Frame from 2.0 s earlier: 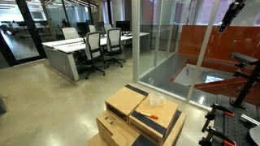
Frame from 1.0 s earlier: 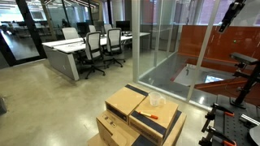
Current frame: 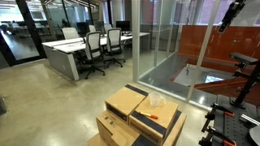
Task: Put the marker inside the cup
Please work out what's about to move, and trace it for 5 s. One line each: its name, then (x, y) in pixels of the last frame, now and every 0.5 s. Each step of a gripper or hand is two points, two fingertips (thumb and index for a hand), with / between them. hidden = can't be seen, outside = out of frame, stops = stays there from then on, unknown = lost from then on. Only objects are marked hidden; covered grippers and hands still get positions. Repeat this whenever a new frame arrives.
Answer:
human hand: outside outside outside outside (250, 24)/(245, 31) (225, 43)/(224, 64) (220, 45)/(221, 67) outside outside outside outside

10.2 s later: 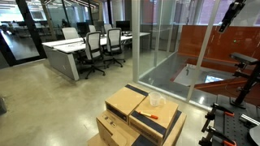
gripper: (225, 26)/(219, 32) (225, 26)/(219, 32) (225, 26)/(219, 32) (225, 26)/(219, 32) (225, 26)/(219, 32) (220, 27)/(214, 32) (208, 31)/(204, 36) (203, 31)/(200, 38) (201, 33)/(200, 39) (200, 37)/(199, 44) (203, 40)/(203, 47)

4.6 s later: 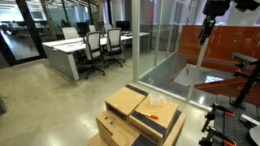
gripper: (200, 38)/(199, 45) (204, 40)/(204, 47) (206, 42)/(206, 50) (205, 45)/(205, 52) (198, 45)/(197, 52) (193, 44)/(192, 51) (191, 47)/(191, 55) (190, 47)/(190, 55) (189, 49)/(189, 58) (190, 52)/(191, 60) (191, 51)/(191, 60)

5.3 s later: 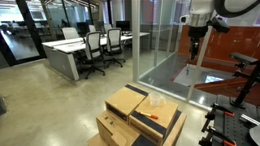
gripper: (191, 51)/(191, 60) (191, 51)/(191, 60) (187, 54)/(187, 63) (181, 57)/(181, 66) (177, 60)/(178, 69) (177, 61)/(178, 70) (177, 61)/(178, 70) (173, 66)/(175, 76) (167, 71)/(170, 80) (164, 73)/(166, 83) (164, 73)/(166, 83)

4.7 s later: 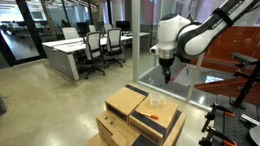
gripper: (164, 73)/(166, 83) (164, 74)/(166, 83) (169, 82)/(172, 92) (169, 82)/(172, 92) (170, 85)/(174, 95) (170, 85)/(174, 96) (170, 86)/(174, 96) (168, 88)/(171, 98) (168, 88)/(171, 98) (168, 88)/(171, 98) (170, 91)/(173, 101)

